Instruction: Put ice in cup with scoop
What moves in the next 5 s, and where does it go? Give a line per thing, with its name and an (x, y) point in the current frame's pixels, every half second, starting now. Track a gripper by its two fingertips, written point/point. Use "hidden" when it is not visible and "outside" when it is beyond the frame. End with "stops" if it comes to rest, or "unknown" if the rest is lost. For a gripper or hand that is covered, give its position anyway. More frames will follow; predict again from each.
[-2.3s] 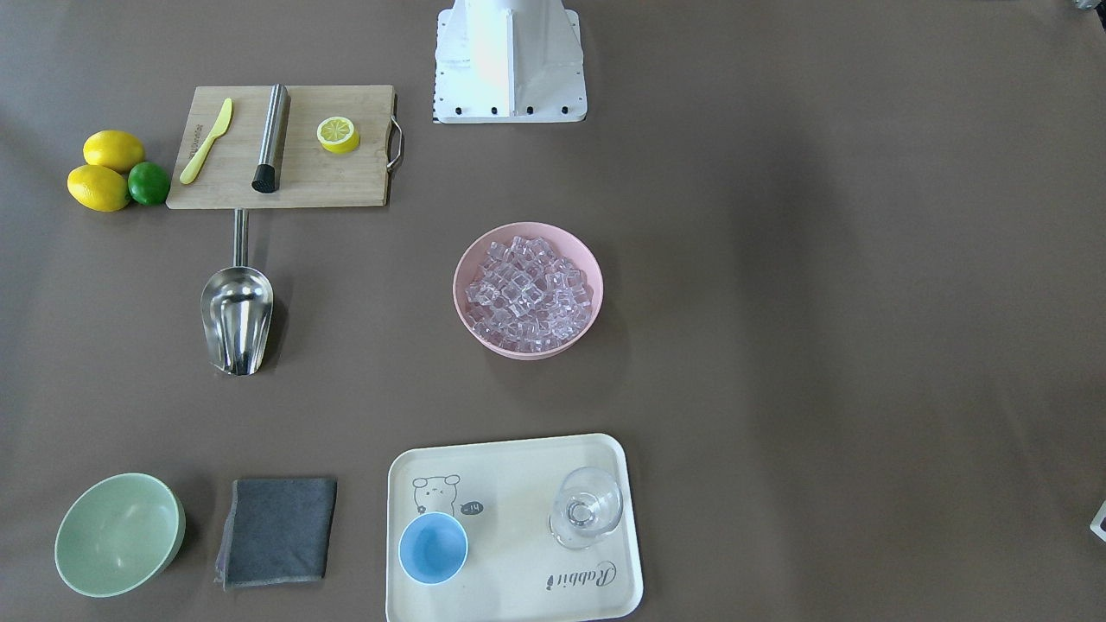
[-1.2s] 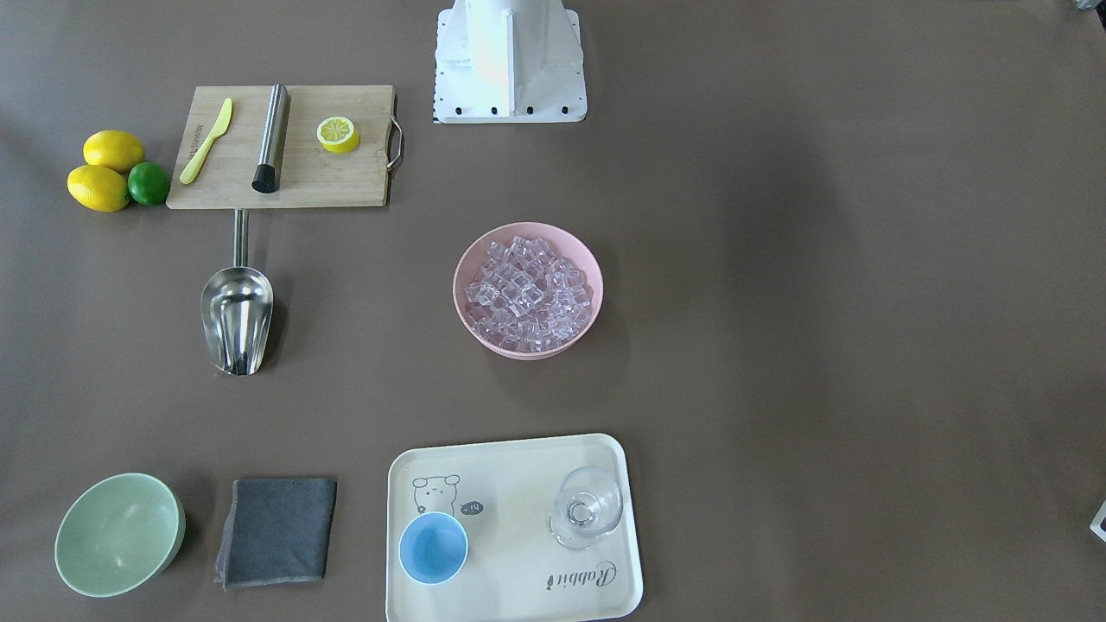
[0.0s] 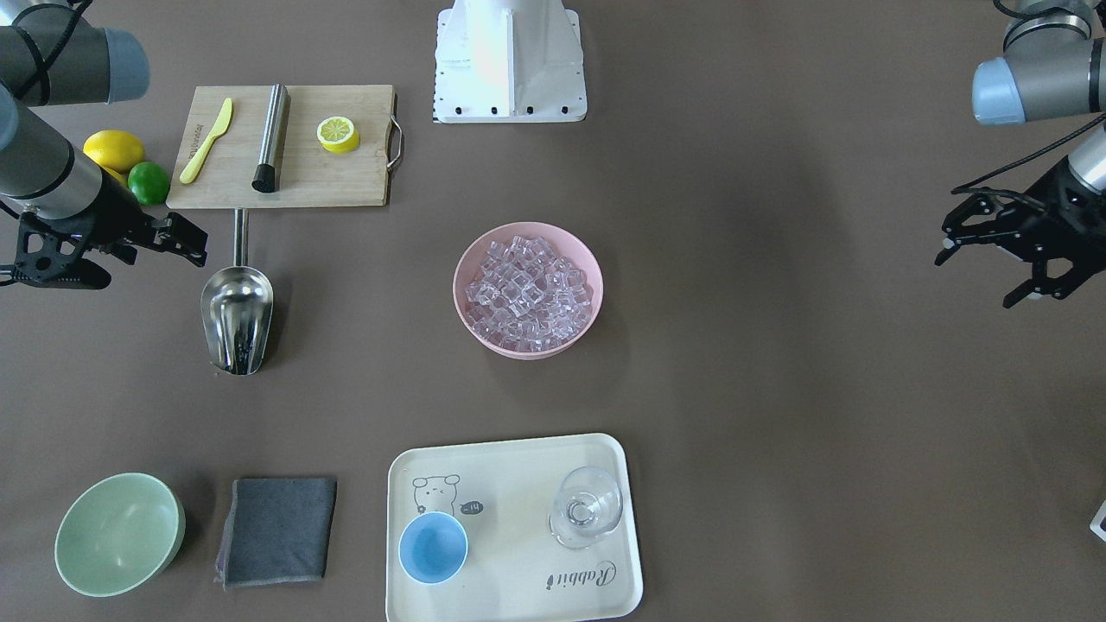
metal scoop: (238, 308) (238, 308) (238, 308) (238, 308) (238, 308) (238, 304) (236, 296) (234, 289) (204, 271) (167, 251) (185, 252)
robot's left gripper: (1008, 302)/(944, 264) (911, 312)/(857, 265) (856, 338)/(814, 283) (805, 367)/(772, 309) (792, 366)/(761, 309) (737, 349)/(714, 293) (686, 345)/(673, 290) (661, 356)/(652, 303) (646, 349)/(639, 297) (634, 343)/(627, 290) (612, 339)/(606, 288)
robot's right gripper: (201, 260)/(136, 258) (237, 273)/(176, 270) (261, 267)/(202, 264) (269, 257)/(214, 256) (262, 254)/(211, 254) (258, 255)/(227, 255) (255, 255)/(234, 255) (255, 246)/(241, 247) (225, 186)/(208, 188) (160, 198)/(142, 204) (131, 206)/(114, 215)

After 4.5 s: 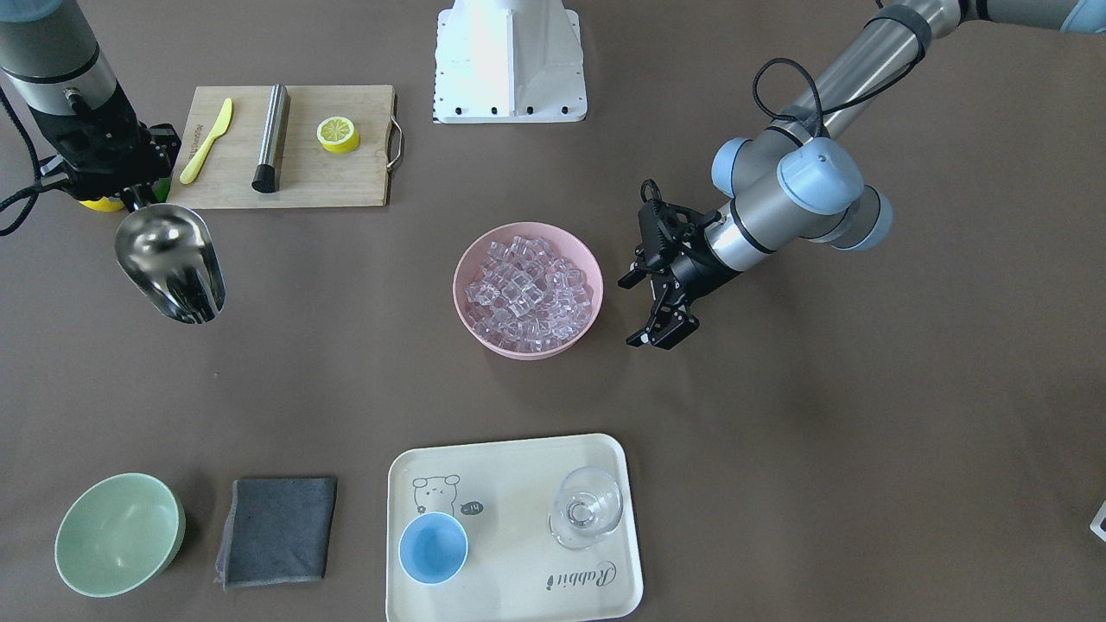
metal scoop: (164, 249) (187, 252) (214, 255) (269, 250) (324, 244) (372, 240) (394, 242) (415, 243) (429, 241) (435, 241) (439, 243)
robot's left gripper: (632, 343)/(625, 290) (611, 338)/(606, 287) (609, 331)/(606, 279) stops
robot's right gripper: (156, 200)/(138, 206) (130, 205)/(113, 215) (151, 228)/(140, 242) (222, 209)/(215, 225) (286, 220)/(280, 236) (317, 205)/(311, 221) (341, 205)/(335, 222) (360, 203)/(354, 218) (373, 199)/(366, 214) (388, 194)/(382, 209) (389, 197)/(383, 212)

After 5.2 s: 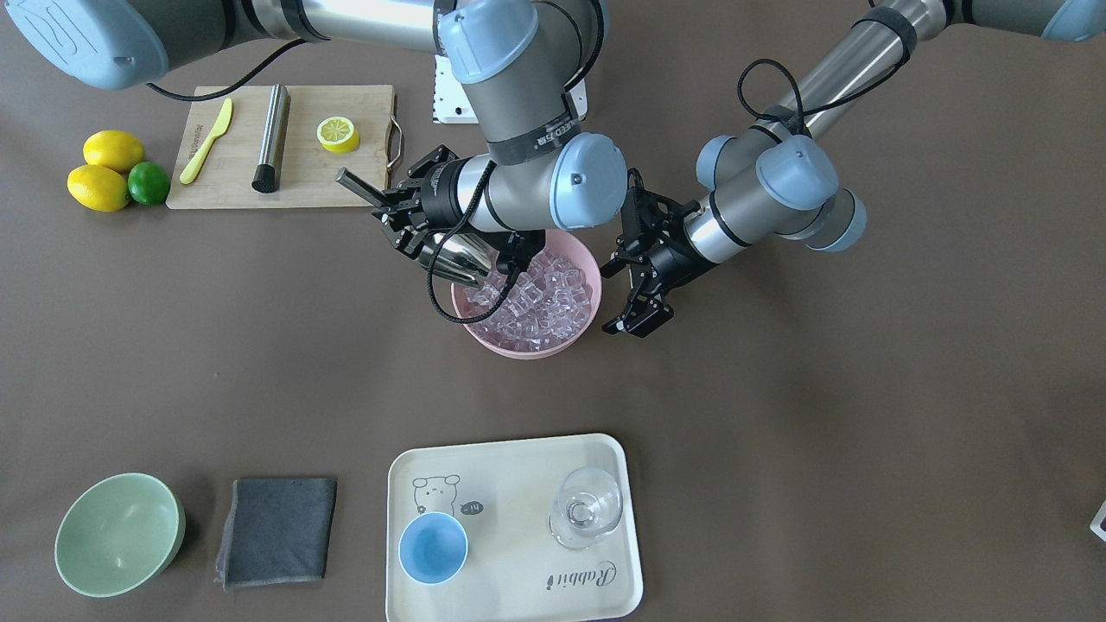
metal scoop: (441, 244) (450, 245) (459, 247) (458, 250) (460, 254) (476, 262) (490, 270) (496, 271) (503, 272) stops
robot's right gripper: (387, 199)/(380, 213) (393, 199)/(386, 214) (404, 198)/(397, 212) (400, 204)/(394, 218) (397, 205)/(390, 220) (416, 217)/(409, 231) (431, 221)/(424, 235) (436, 221)/(430, 235) (449, 223)/(443, 237) (451, 231)/(445, 244) (455, 230)/(449, 243)

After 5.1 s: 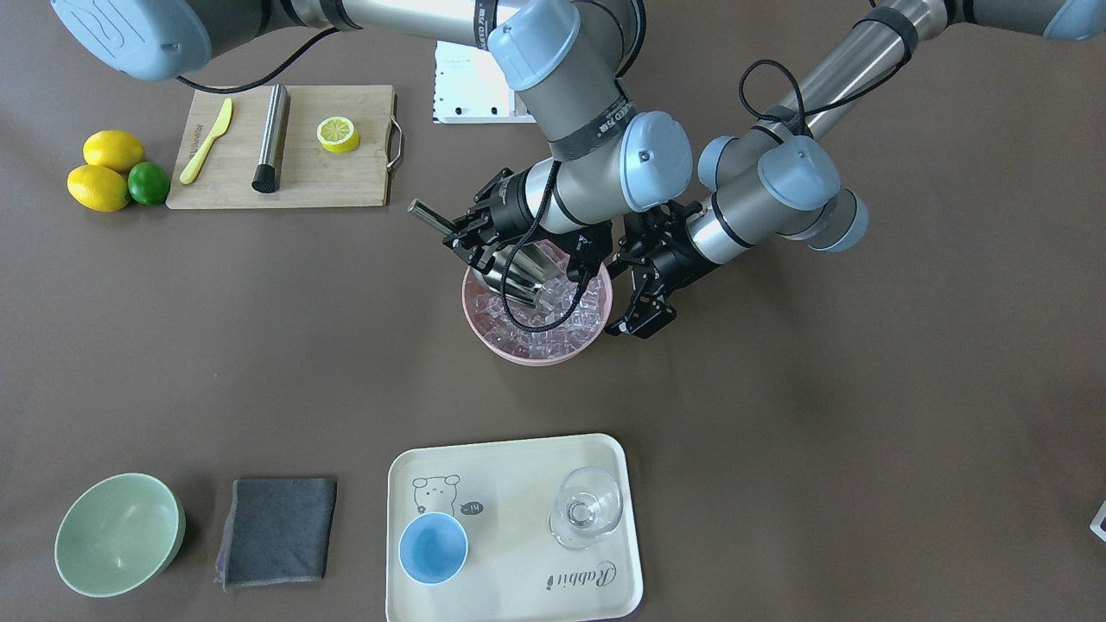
metal scoop: (510, 270) (502, 267) (493, 264) (486, 261) (495, 264) (503, 266) (509, 268) (512, 268) (515, 269) (518, 273) (521, 276)
robot's right gripper: (455, 229)/(449, 243) (447, 225)/(441, 238) (434, 218)/(429, 232) (428, 227)/(423, 240) (439, 227)/(433, 241) (449, 230)/(444, 243) (456, 238)/(451, 251) (454, 236)/(449, 249) (455, 242)/(450, 256) stops

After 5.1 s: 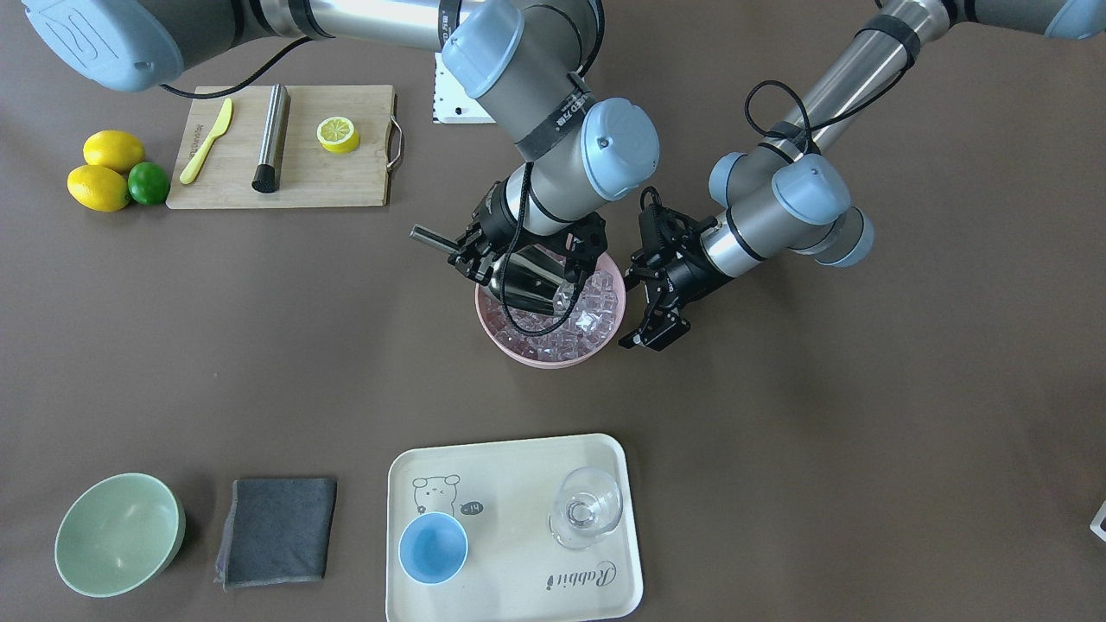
metal scoop: (522, 276) (528, 275) (536, 276) (533, 269) (527, 260) (521, 255) (494, 242) (460, 225) (493, 227) (508, 234) (501, 248)
robot's right gripper: (460, 248)/(455, 262) (467, 249)/(463, 263) (475, 252)/(471, 266) (477, 247)/(473, 261) (463, 239)/(460, 253) (439, 221)/(436, 235) (404, 202)/(401, 216) (389, 189)/(386, 203) (422, 178)/(418, 193) (439, 205)/(434, 220) (417, 216)/(413, 230)

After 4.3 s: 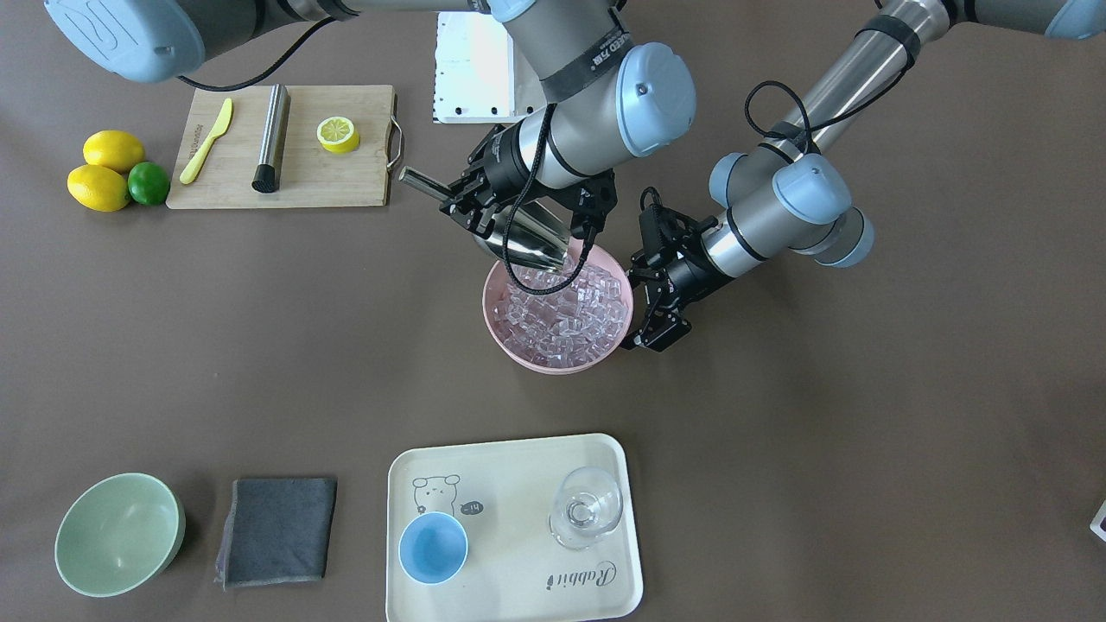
metal scoop: (512, 228) (504, 242) (497, 255) (501, 268) (512, 279) (523, 291) (525, 294) (526, 297) (529, 298) (537, 294) (544, 290)
robot's right gripper: (449, 194)/(445, 208) (420, 213)/(416, 228) (421, 221)/(416, 235) (443, 231)/(438, 245) (455, 245)/(449, 259) (464, 253)/(458, 267) (471, 255)/(466, 269) (468, 265)/(464, 279) (478, 265)/(474, 278) stops

